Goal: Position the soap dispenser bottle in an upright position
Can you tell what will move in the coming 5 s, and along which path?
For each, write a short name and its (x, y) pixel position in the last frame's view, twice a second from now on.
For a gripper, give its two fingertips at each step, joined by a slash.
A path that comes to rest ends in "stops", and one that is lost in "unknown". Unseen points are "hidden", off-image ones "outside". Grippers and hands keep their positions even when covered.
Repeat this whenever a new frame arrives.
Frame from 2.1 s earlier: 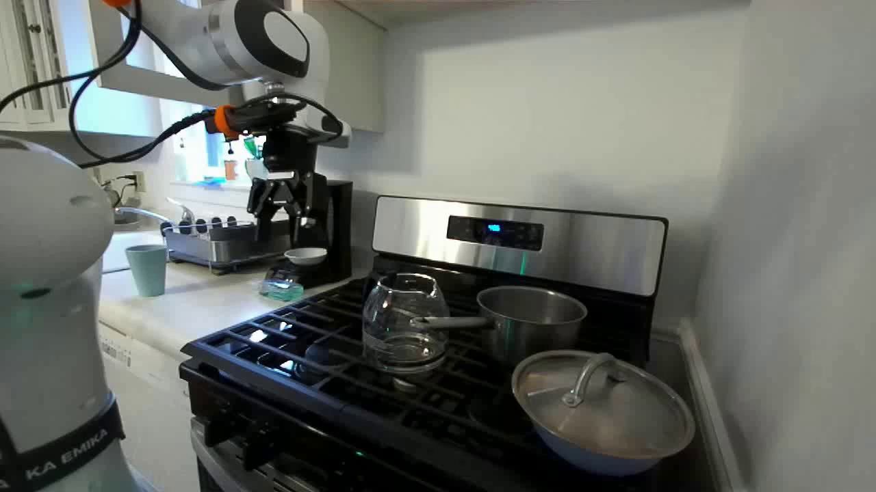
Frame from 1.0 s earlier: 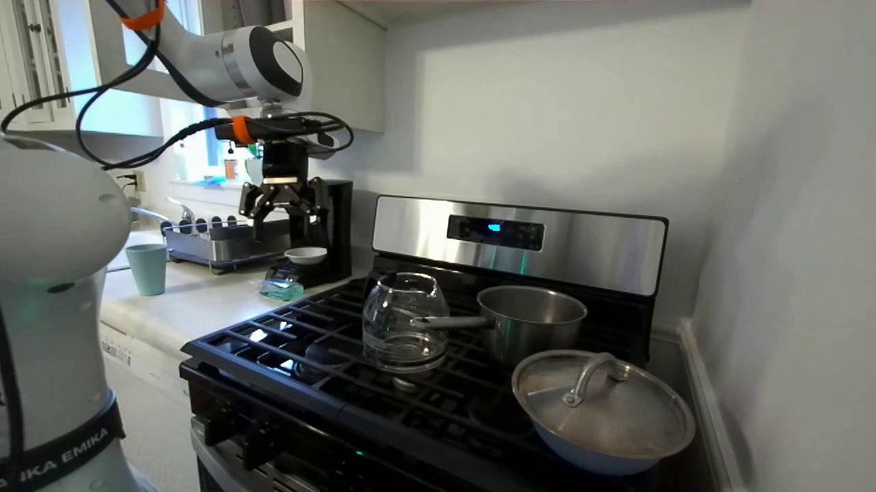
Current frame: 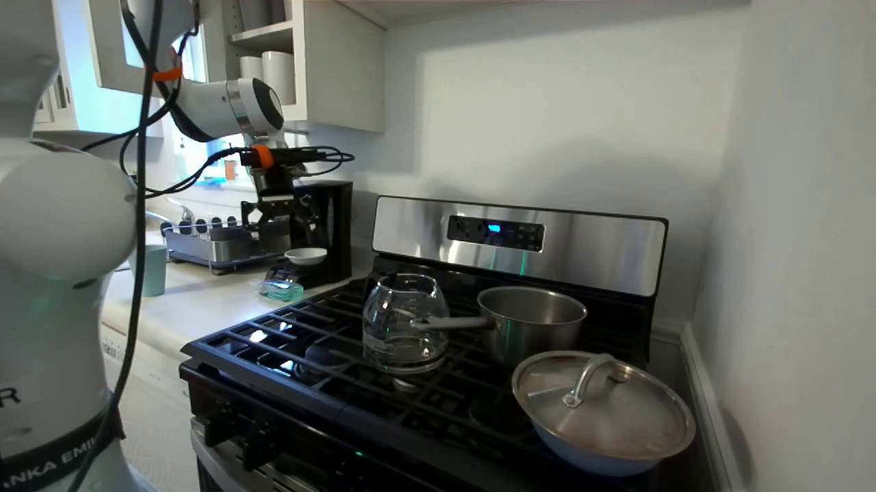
gripper: (311, 241)/(268, 249) (312, 244)/(274, 252) (308, 259)/(278, 270) (289, 276)/(262, 285) (279, 264)/(250, 270) (298, 274)/(272, 282) (301, 279)/(279, 290) (299, 281)/(278, 293) (296, 289)/(274, 300) (290, 296)/(262, 305) (285, 289)/(253, 300)

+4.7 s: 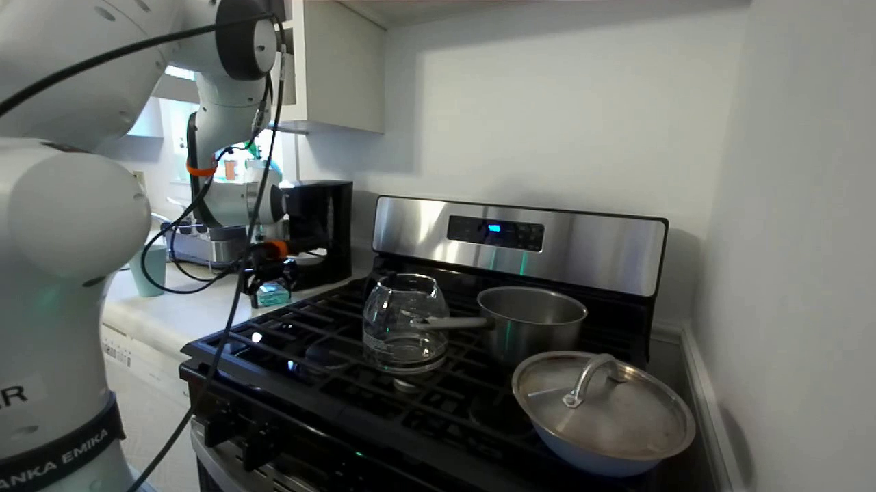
clear soap dispenser bottle with green liquid: (272, 290) (270, 290) (268, 291) (261, 295) (252, 300) (243, 306) stops
gripper: (288, 297)/(257, 306) (287, 286)/(254, 298) (283, 290)/(258, 299) (283, 292)/(258, 301) (270, 301)/(243, 310) (258, 310)/(217, 322) (259, 299)/(216, 309) (279, 277)/(239, 287) (278, 280)/(238, 288) (272, 287)/(234, 295) (268, 296)/(229, 302)

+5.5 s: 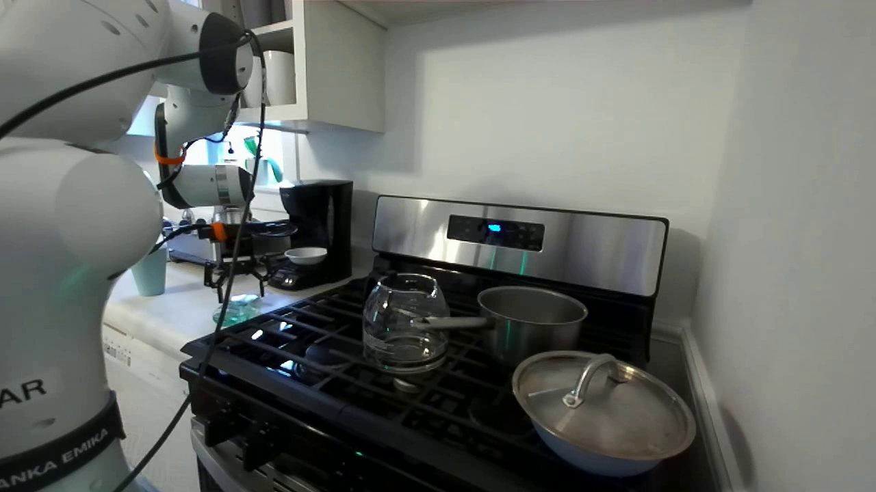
clear soap dispenser bottle with green liquid: (237, 310) (237, 310) (235, 310) (236, 310) (237, 310) (238, 310) (236, 310) (227, 302) (215, 280) (212, 262) (218, 251)
gripper: (263, 296)/(226, 302) (264, 298)/(228, 304) (264, 301)/(228, 305) (266, 307)/(230, 310) (267, 308)/(232, 309) (266, 309)/(230, 309) (262, 312)/(233, 312) (249, 306)/(218, 307) (237, 279)/(207, 287) (228, 257)/(199, 268) (230, 243)/(203, 255)

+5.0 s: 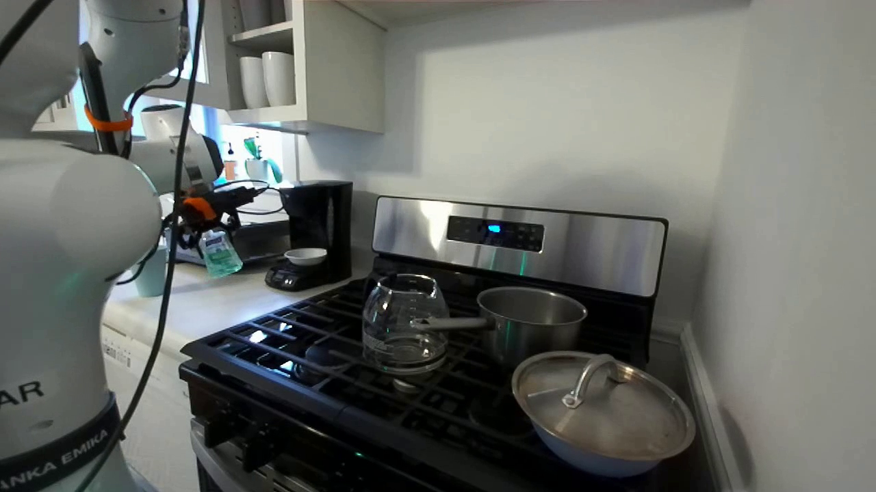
clear soap dispenser bottle with green liquid: (218, 251) (223, 254) (227, 257) hidden hidden hidden hidden hidden (233, 277) stops
gripper: (230, 243)/(203, 255) (226, 233)/(201, 246) (232, 247)/(204, 258) (233, 250)/(205, 260) (240, 268)/(213, 277) (238, 270)/(212, 280) (242, 268)/(209, 280) (245, 267)/(211, 278) (247, 262)/(211, 271) (237, 259)/(197, 263) (242, 252)/(203, 251)

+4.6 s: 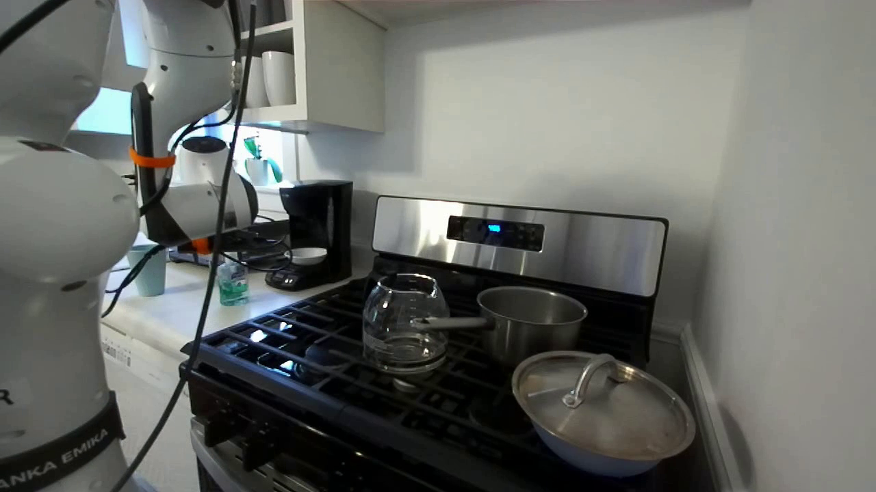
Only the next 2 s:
gripper: (238, 257)/(197, 258) (242, 253)/(203, 252) (247, 259)/(209, 257) (198, 276)/(161, 267) (191, 246)/(160, 236)

